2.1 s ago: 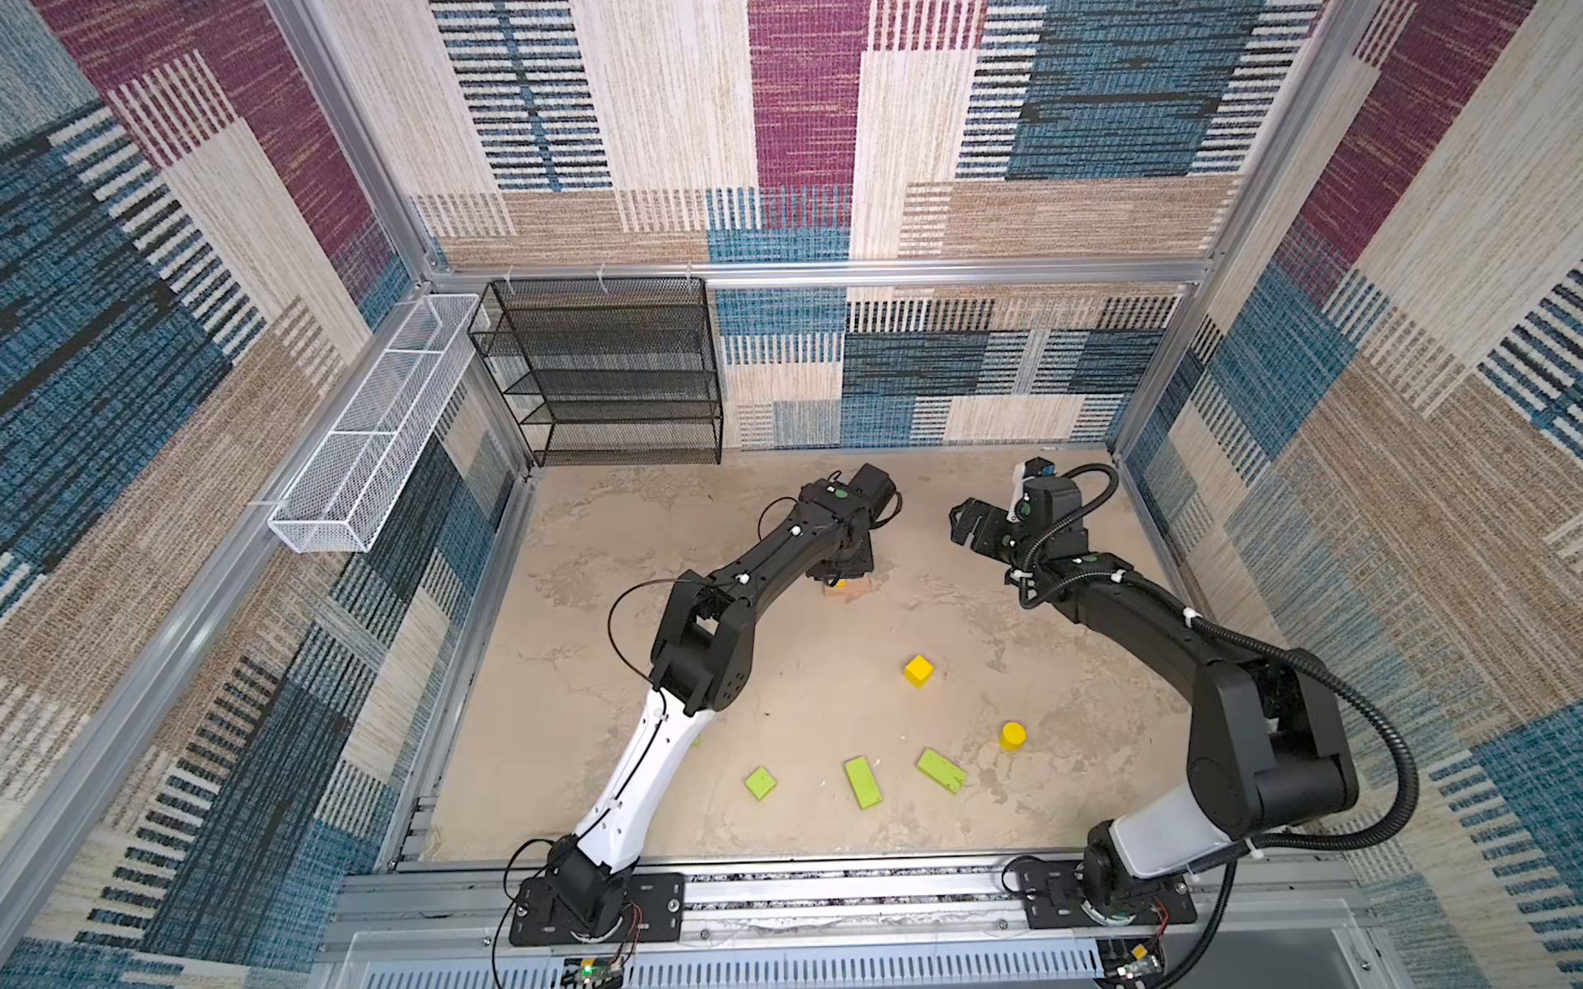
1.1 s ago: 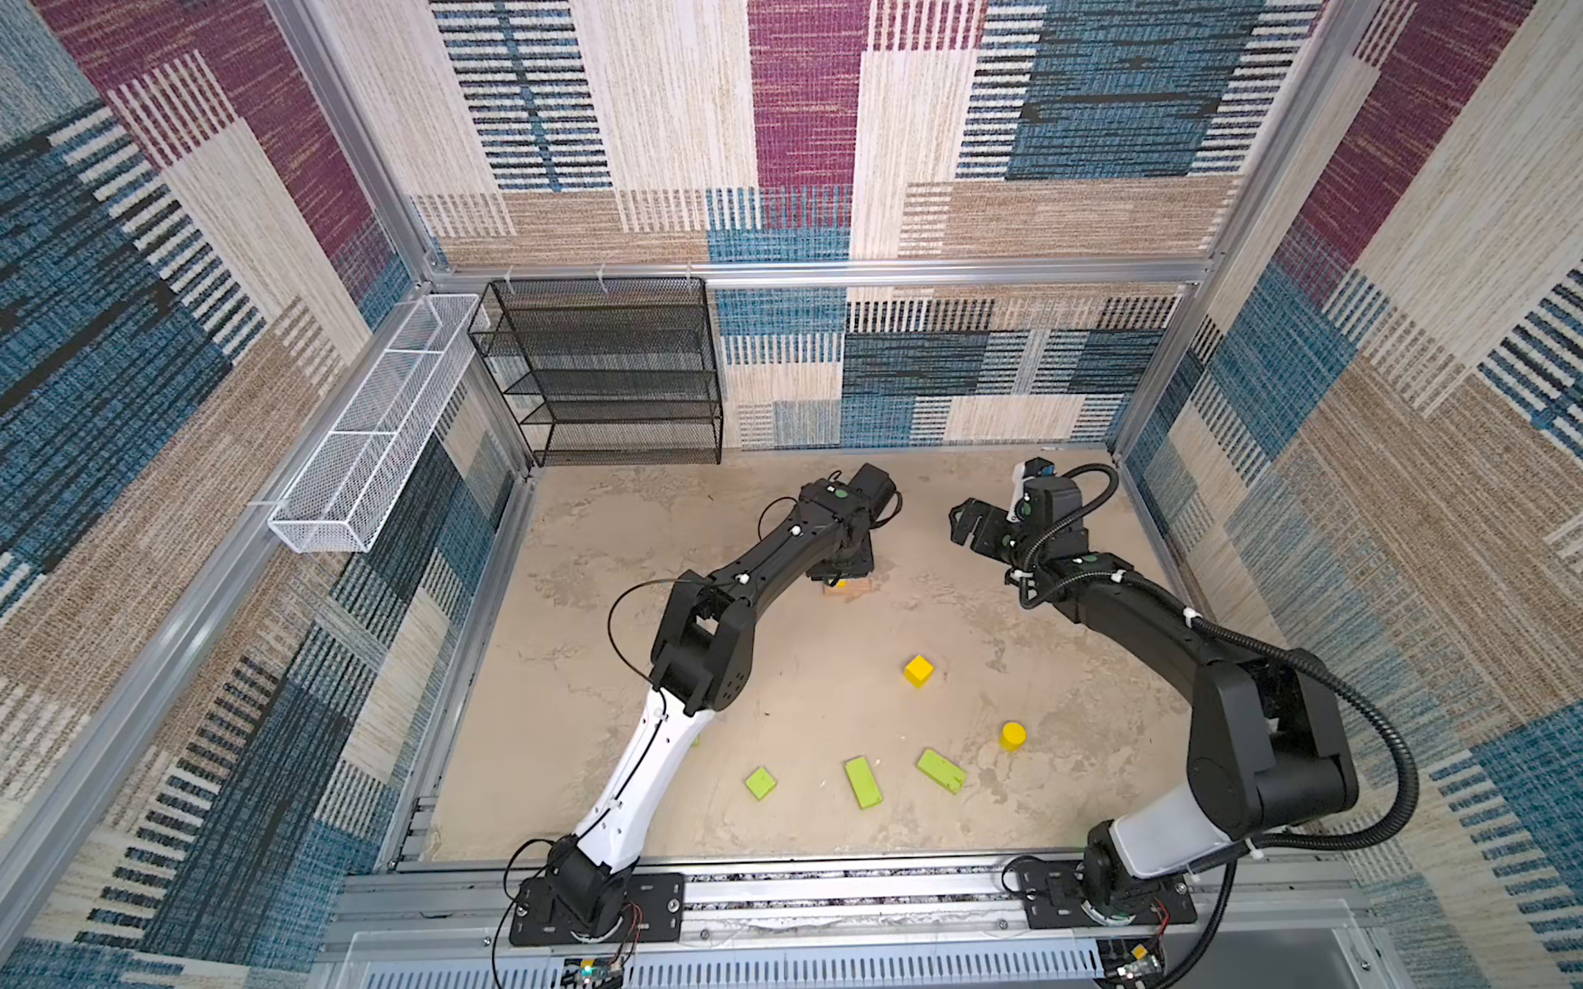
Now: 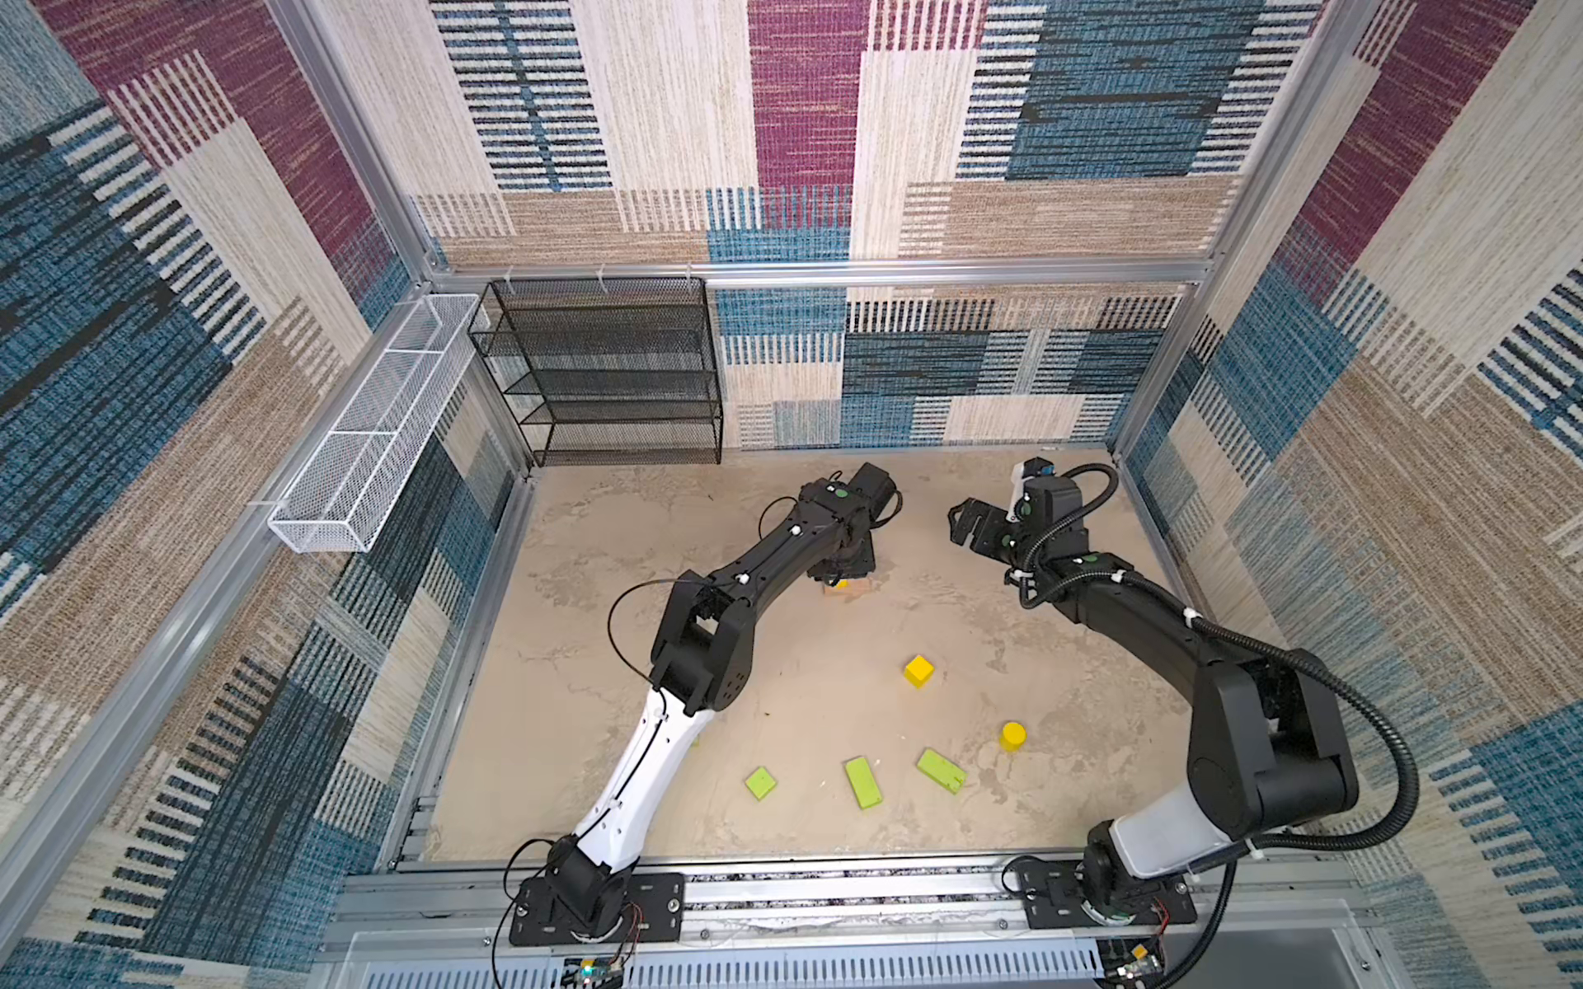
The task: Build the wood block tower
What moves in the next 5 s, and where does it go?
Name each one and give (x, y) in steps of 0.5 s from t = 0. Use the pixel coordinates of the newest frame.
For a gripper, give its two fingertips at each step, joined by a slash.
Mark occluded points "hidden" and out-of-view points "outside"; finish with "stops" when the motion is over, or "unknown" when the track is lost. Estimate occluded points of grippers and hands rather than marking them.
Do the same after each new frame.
robot's left gripper: (829, 572)/(850, 571) (828, 573)/(852, 570) (823, 566)/(859, 562) (825, 552)/(871, 548) (786, 570)/(833, 563) (764, 572)/(809, 562) (734, 571)/(781, 559) stops
robot's right gripper: (952, 512)/(1002, 531) (952, 512)/(1002, 531) (951, 512)/(1001, 531) (952, 511)/(1001, 530) (930, 510)/(980, 525) (899, 539)/(954, 540) (902, 616)/(952, 610) (897, 666)/(946, 658) (887, 672)/(928, 663) (883, 685)/(917, 677) (890, 682)/(919, 675)

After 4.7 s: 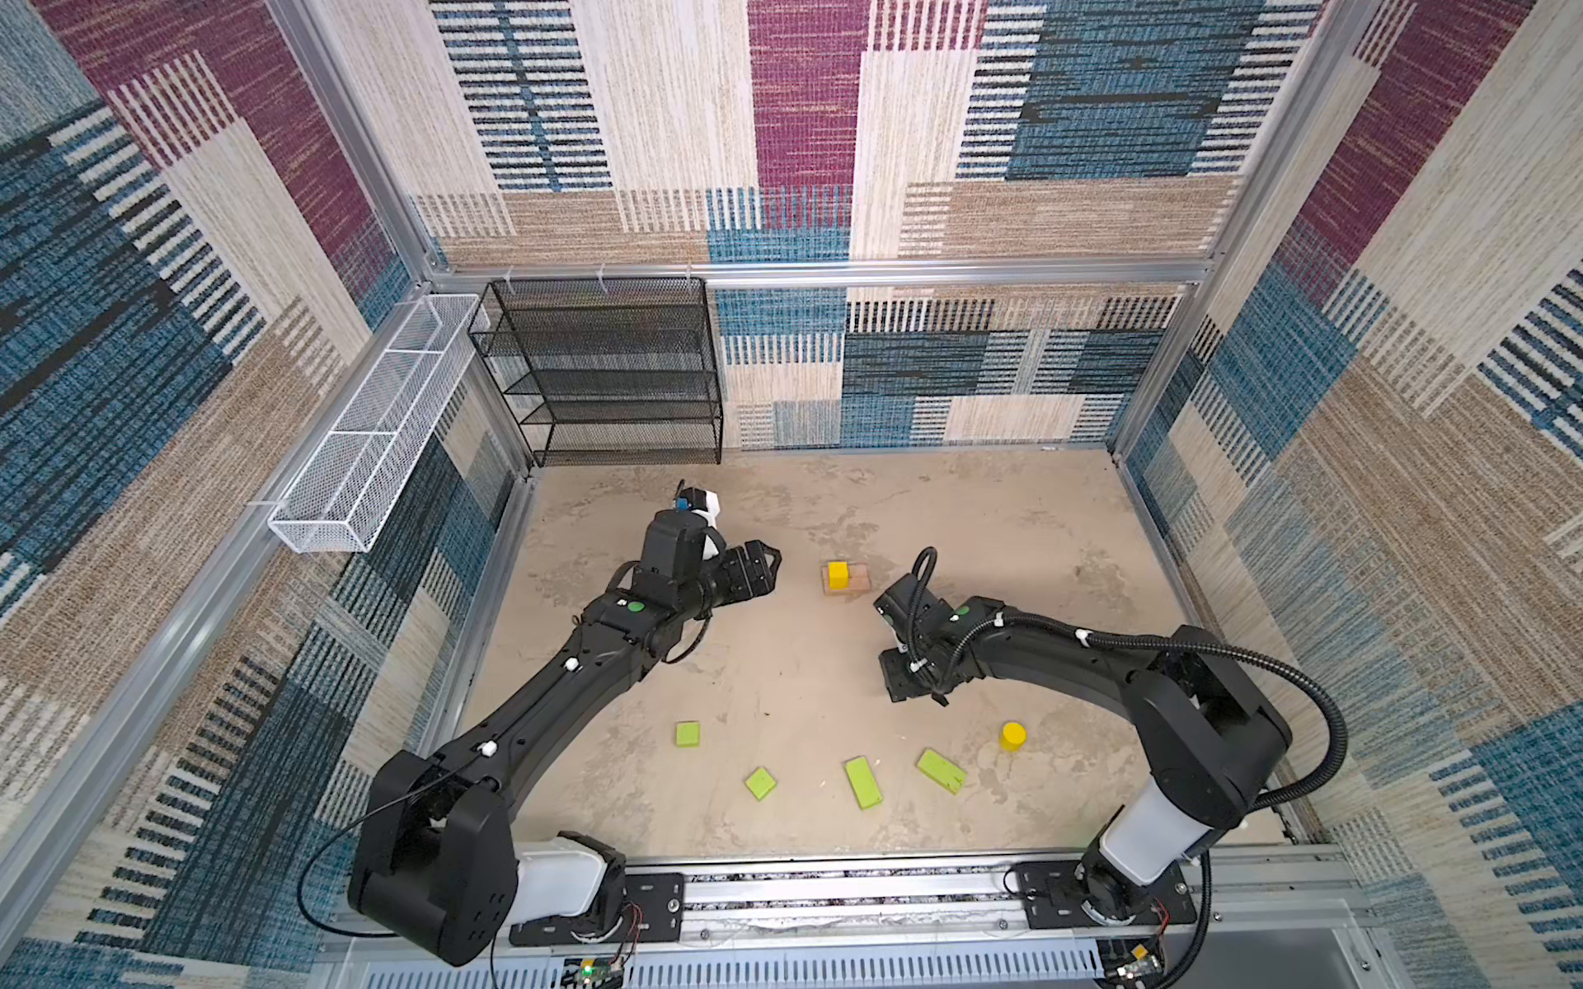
robot's right gripper: (887, 685)/(918, 678) (894, 682)/(917, 676) (894, 672)/(912, 668) (874, 611)/(891, 607) (857, 567)/(874, 563) stops

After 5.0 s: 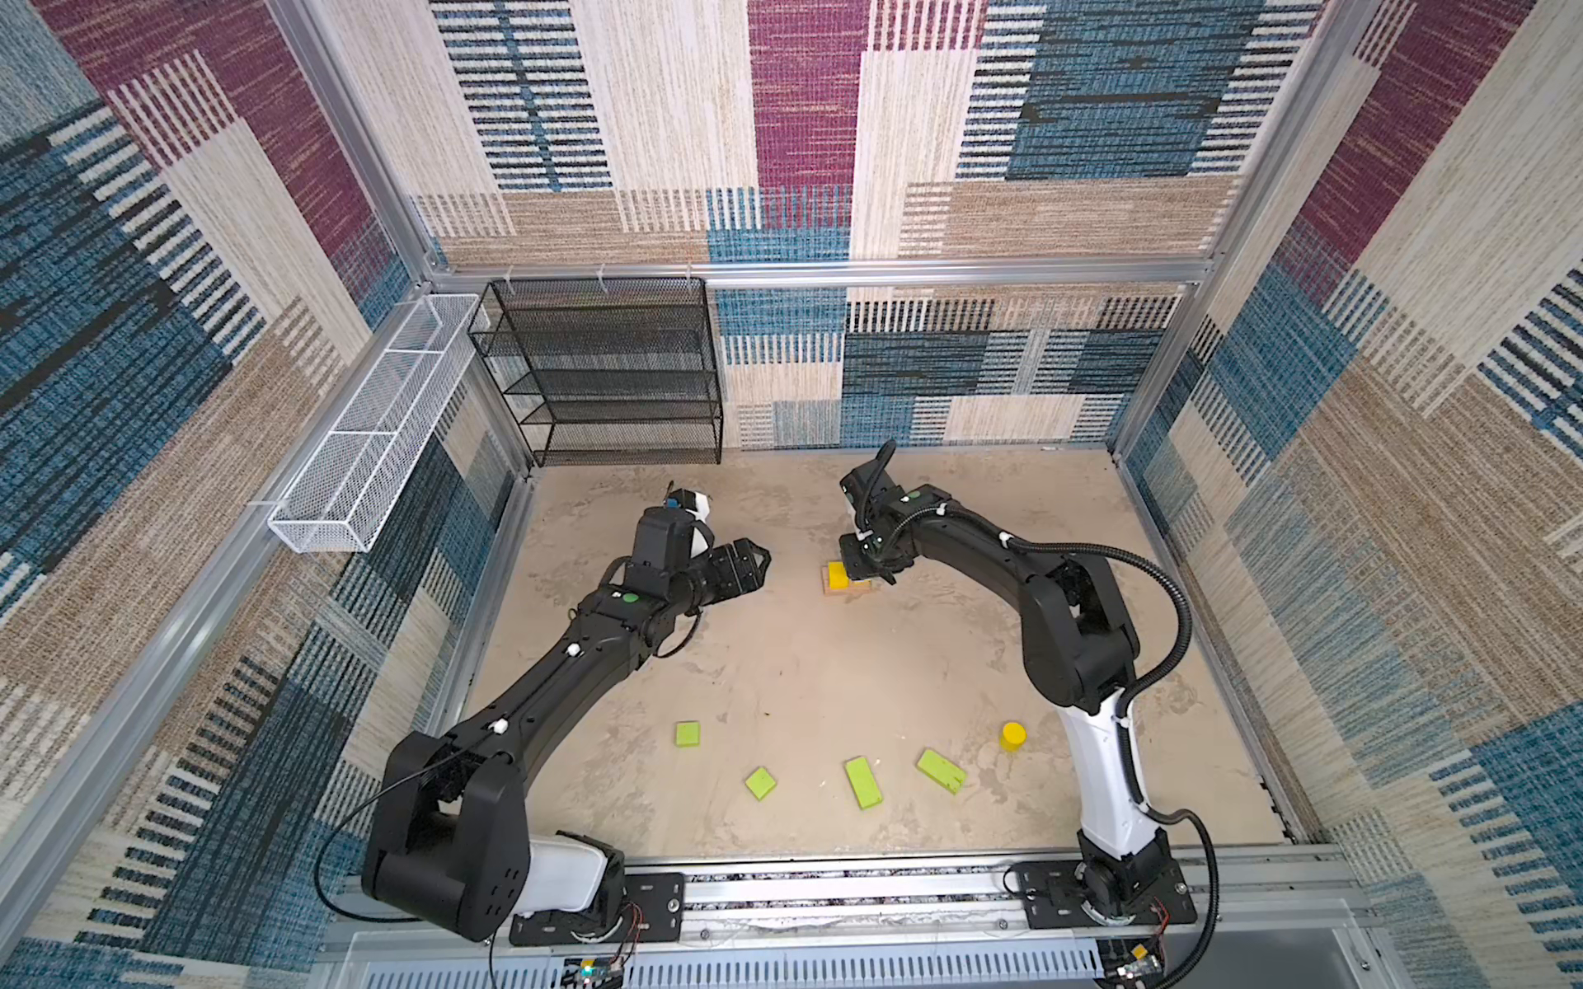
robot's left gripper: (725, 570)/(767, 556) (725, 572)/(767, 557) (736, 575)/(775, 561) (779, 558)/(813, 545) (803, 568)/(836, 557) (814, 567)/(842, 558) (815, 573)/(839, 566) stops

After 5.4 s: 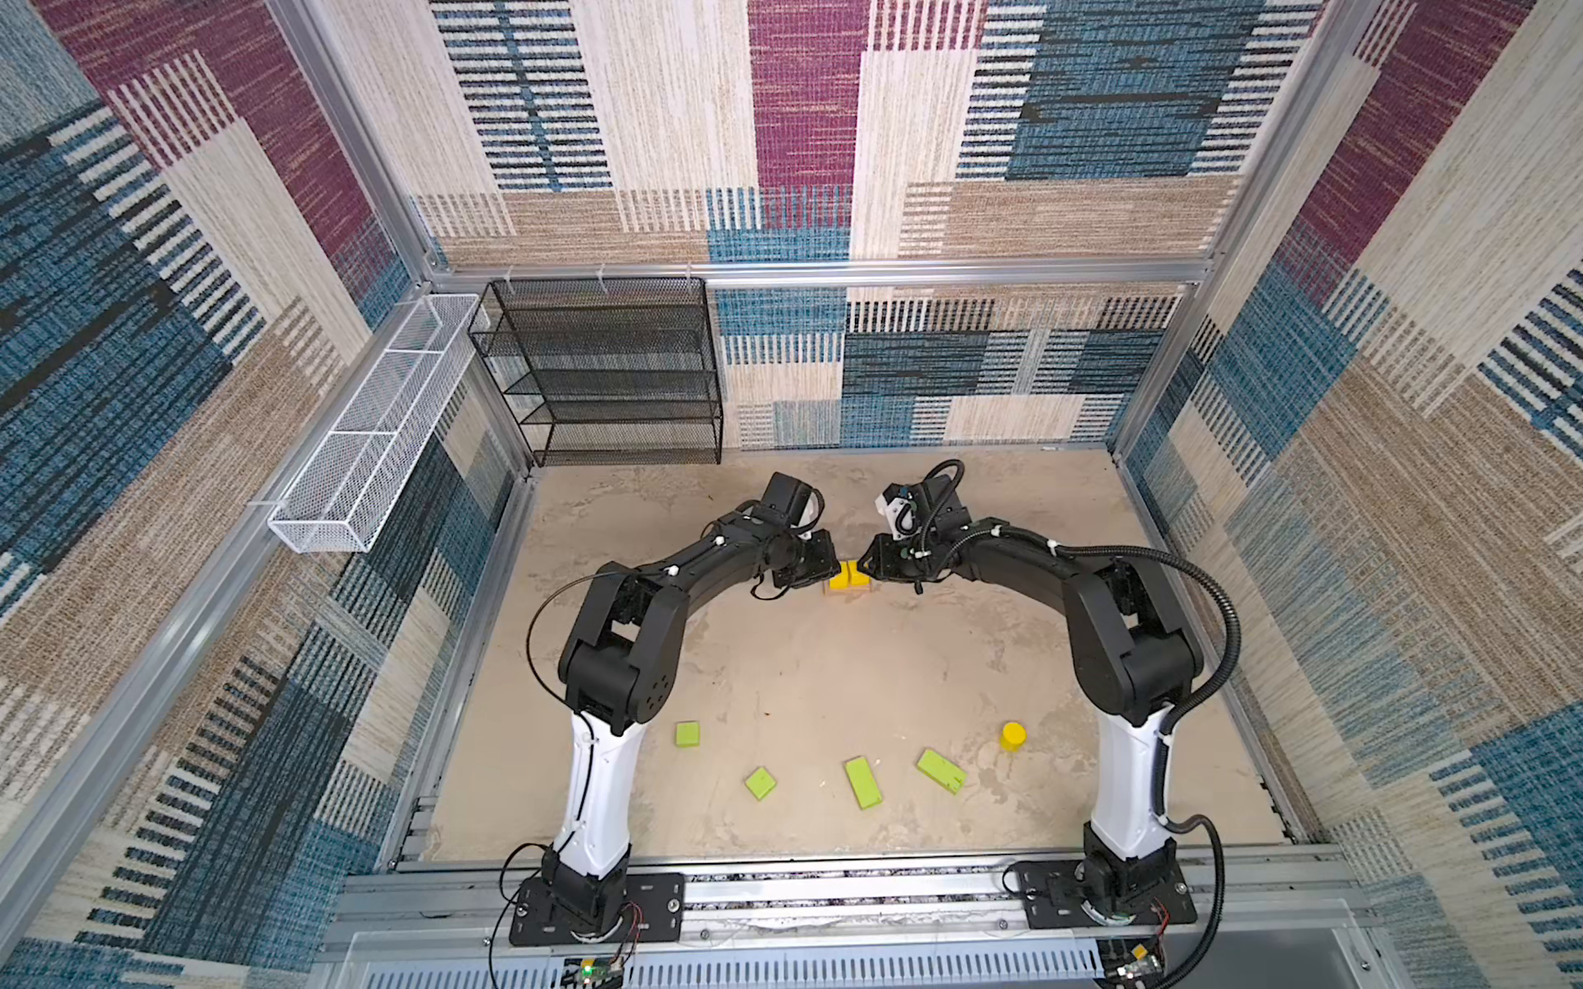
robot's left gripper: (828, 574)/(841, 569) (831, 573)/(842, 569) (831, 571)/(844, 567) (827, 574)/(846, 568) (828, 575)/(845, 569) (828, 576)/(845, 570) (822, 571)/(844, 564) (806, 572)/(829, 564) (779, 577)/(802, 569) (769, 574)/(791, 566) (754, 574)/(777, 565)
robot's right gripper: (858, 565)/(869, 567) (858, 565)/(868, 567) (859, 567)/(867, 568) (857, 567)/(869, 568) (857, 567)/(866, 568) (856, 567)/(866, 568) (856, 560)/(874, 563) (874, 566)/(900, 570) (876, 604)/(907, 607) (882, 661)/(919, 666) (894, 723)/(936, 733)

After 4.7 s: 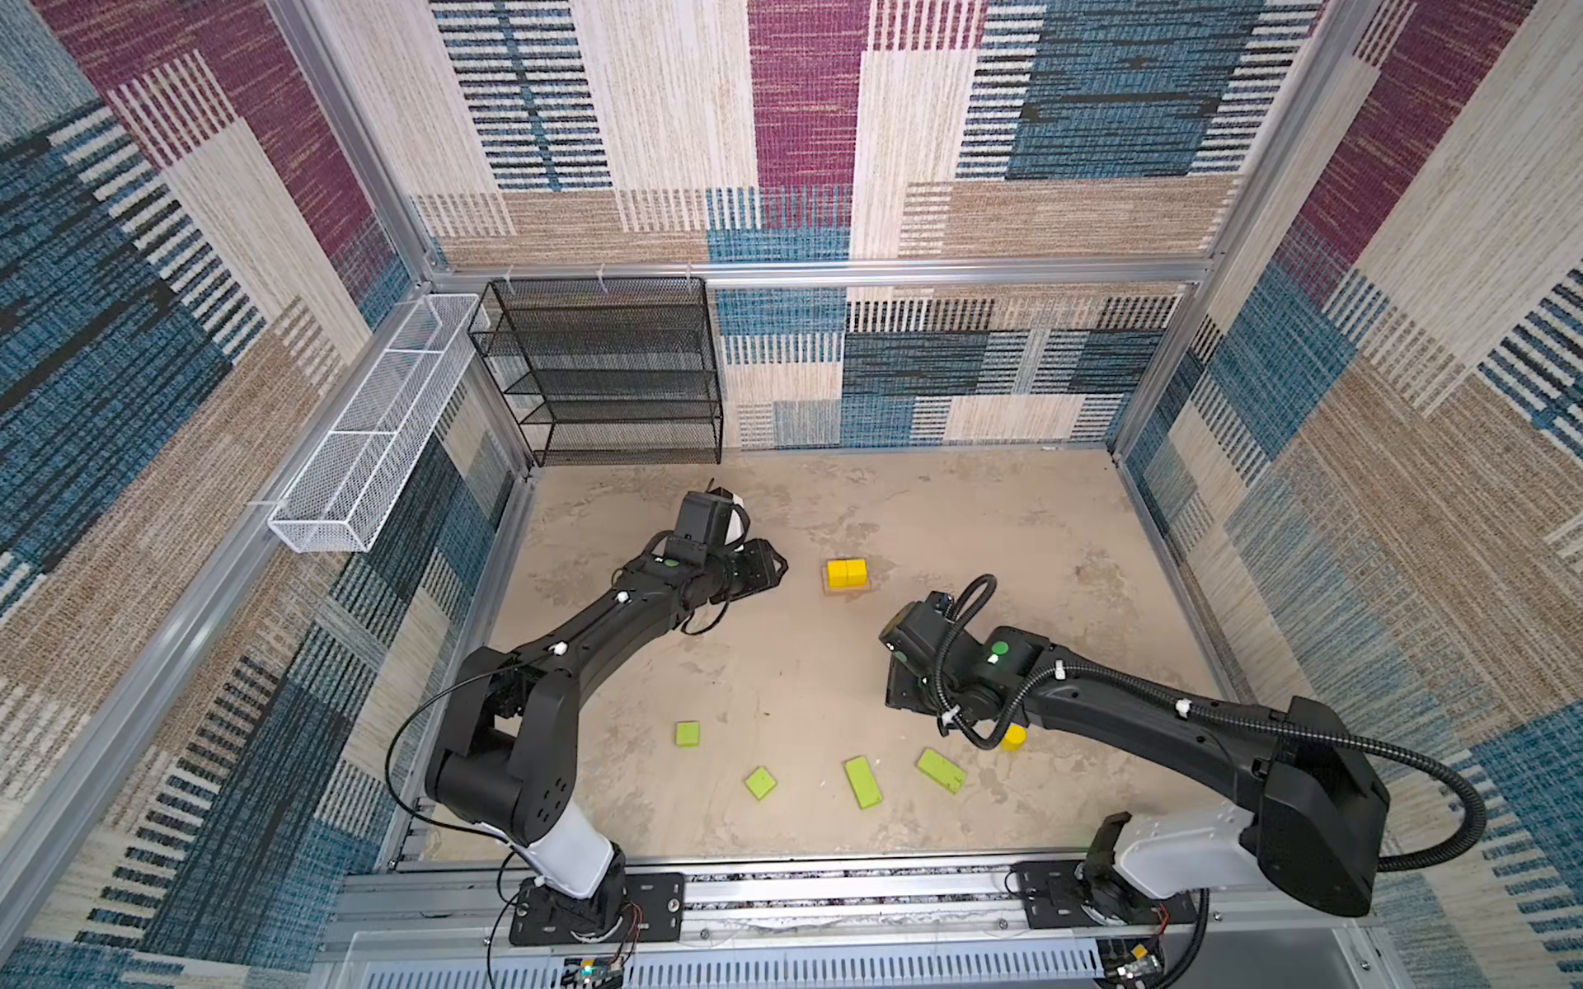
robot's right gripper: (889, 686)/(928, 693) (897, 739)/(940, 750) (915, 751)/(960, 772) (919, 759)/(968, 784) (919, 762)/(974, 792) (913, 757)/(975, 793) (910, 752)/(971, 787) (909, 752)/(966, 780) (901, 754)/(953, 774) (895, 753)/(941, 764) (890, 736)/(930, 742)

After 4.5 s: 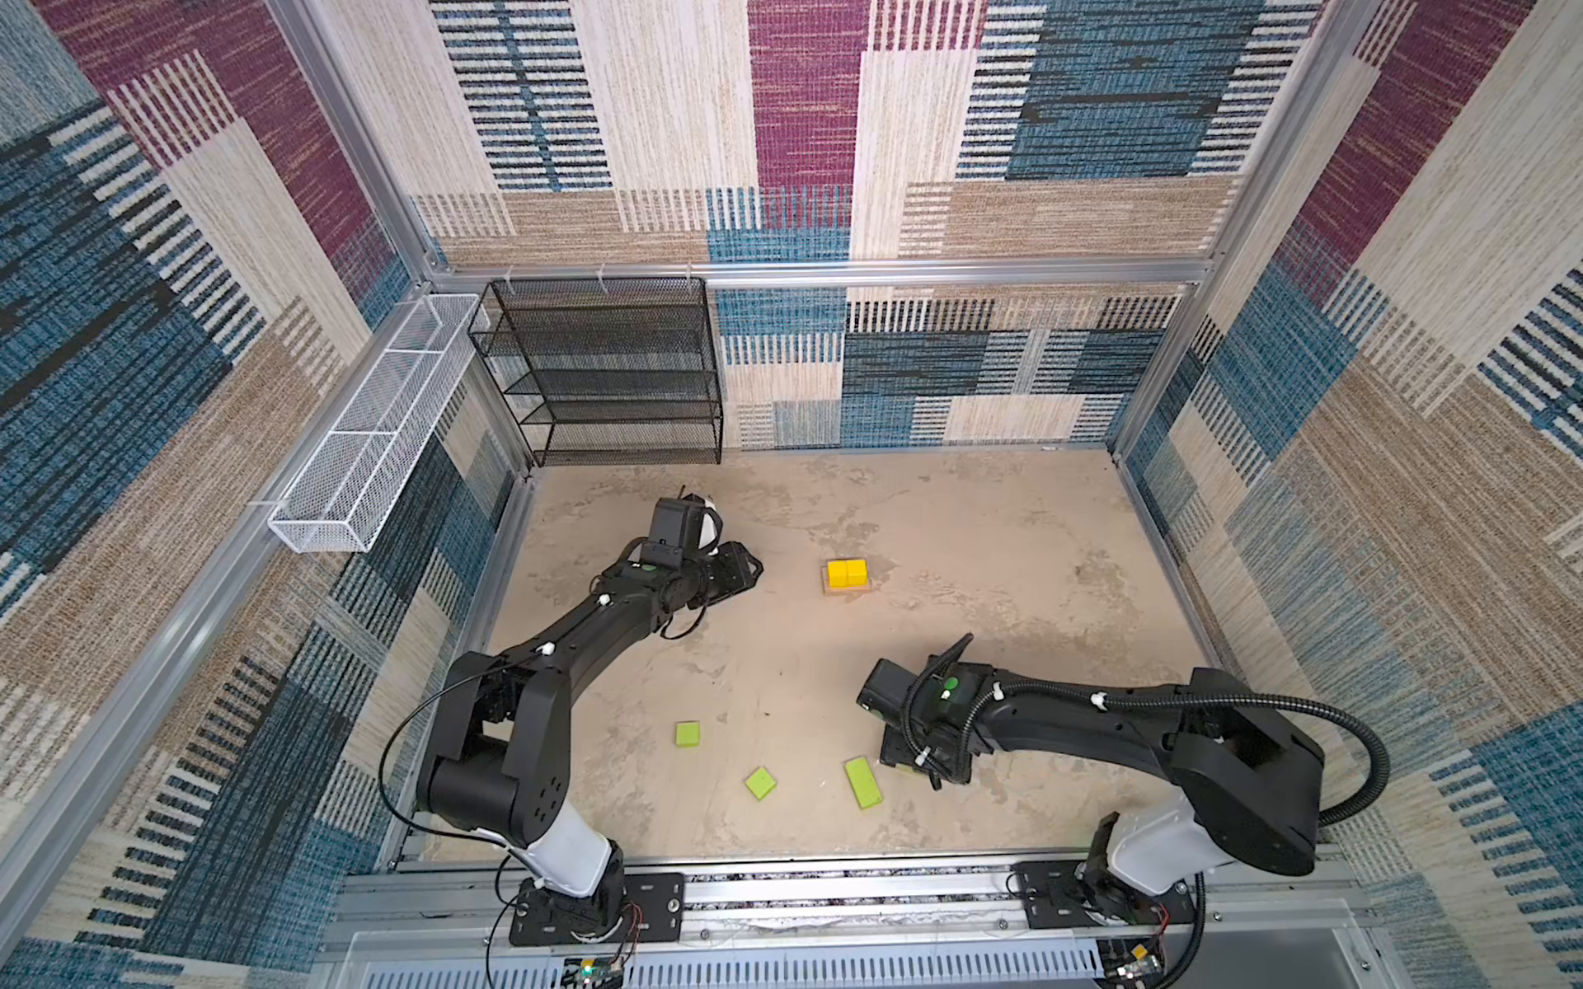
robot's right gripper: (895, 753)/(941, 764) (890, 736)/(930, 742) (891, 714)/(931, 716) (878, 674)/(918, 672) (865, 659)/(917, 655) (873, 667)/(925, 663) (875, 670)/(925, 666) (876, 672)/(923, 668) (875, 675)/(920, 671) (878, 675)/(914, 671) (857, 625)/(894, 621)

